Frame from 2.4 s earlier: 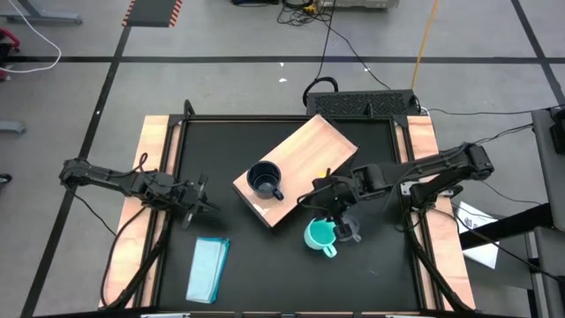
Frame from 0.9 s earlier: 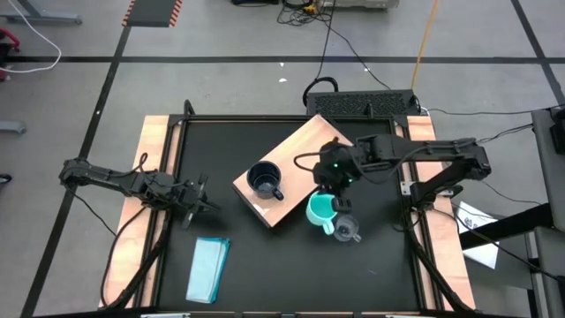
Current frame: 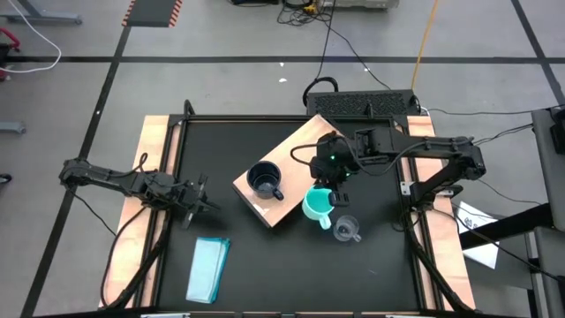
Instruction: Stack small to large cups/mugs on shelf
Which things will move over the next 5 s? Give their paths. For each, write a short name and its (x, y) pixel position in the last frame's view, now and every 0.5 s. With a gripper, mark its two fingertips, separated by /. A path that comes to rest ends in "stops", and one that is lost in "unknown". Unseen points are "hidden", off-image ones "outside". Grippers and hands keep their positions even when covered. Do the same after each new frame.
teal mug: (318, 206) (316, 199) (315, 192) (314, 188) (312, 184) (308, 175) (305, 165) (304, 158) (304, 161) (301, 163) (300, 163)
right gripper: (328, 201)/(332, 198) (327, 194)/(330, 191) (325, 188)/(329, 185) (324, 183)/(327, 181) (321, 180)/(325, 177) (316, 170)/(319, 168) (311, 162)/(314, 159) stops

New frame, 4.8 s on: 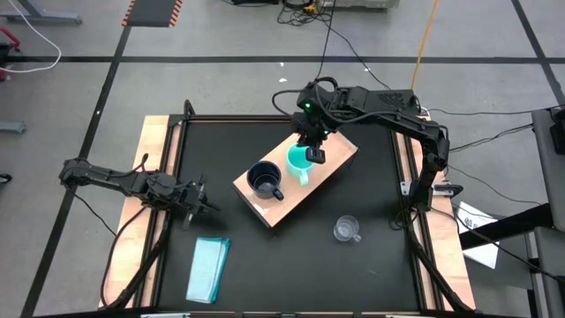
right gripper: (307, 158)/(311, 155) (307, 162)/(311, 159) (307, 163)/(310, 160) (306, 163)/(310, 161) (306, 163)/(310, 160) (306, 163)/(310, 160) (298, 155)/(312, 157) (297, 156)/(313, 156) (301, 152)/(305, 142) (306, 149)/(306, 140) (314, 151)/(313, 141)

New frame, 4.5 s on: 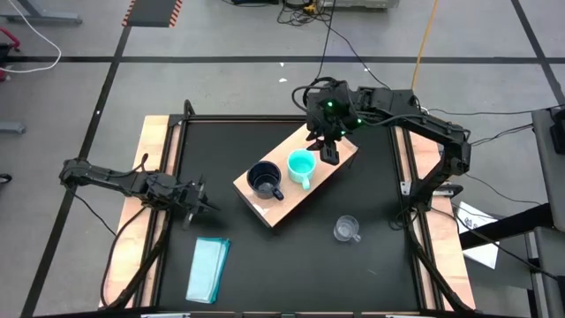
right gripper: (306, 149)/(306, 140) (314, 151)/(313, 141) (325, 162)/(323, 151) (341, 168)/(336, 156) (347, 175)/(343, 163) (351, 190)/(347, 178) (354, 200)/(350, 189) (357, 207)/(352, 198) (356, 220)/(351, 212) (354, 227)/(348, 219) (355, 224)/(352, 217)

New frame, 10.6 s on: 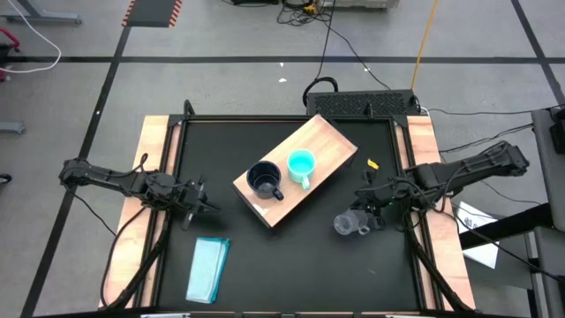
small clear cup: (351, 223) (355, 223) (357, 222) (353, 217) (350, 211) (349, 208) (346, 199) (347, 195) (346, 181) (343, 169) (341, 158)
right gripper: (358, 216)/(350, 208) (362, 215)/(354, 208) (364, 215)/(356, 208) (362, 210)/(354, 203) (360, 205)/(352, 197) (359, 202)/(351, 194) (356, 193)/(350, 185) (356, 189)/(350, 181) (356, 174)/(350, 166) (353, 162)/(345, 154) (350, 151)/(342, 143)

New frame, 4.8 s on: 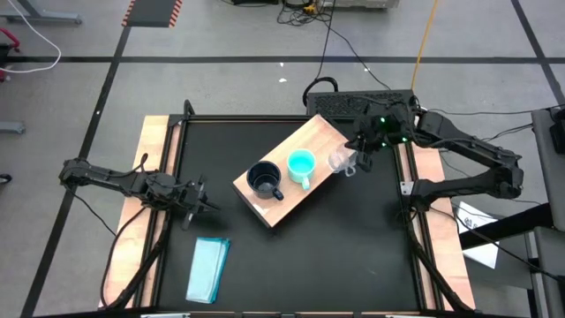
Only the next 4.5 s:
small clear cup: (343, 159) (338, 156) (333, 152) (330, 146) stops
right gripper: (352, 153)/(344, 145) (347, 149)/(339, 140) (341, 145)/(333, 136) (338, 141)/(330, 132) (339, 139)/(332, 130) (338, 139)/(330, 130) (336, 140)/(329, 131) (336, 141)/(327, 131) (337, 140)/(327, 131) (338, 136)/(328, 128)

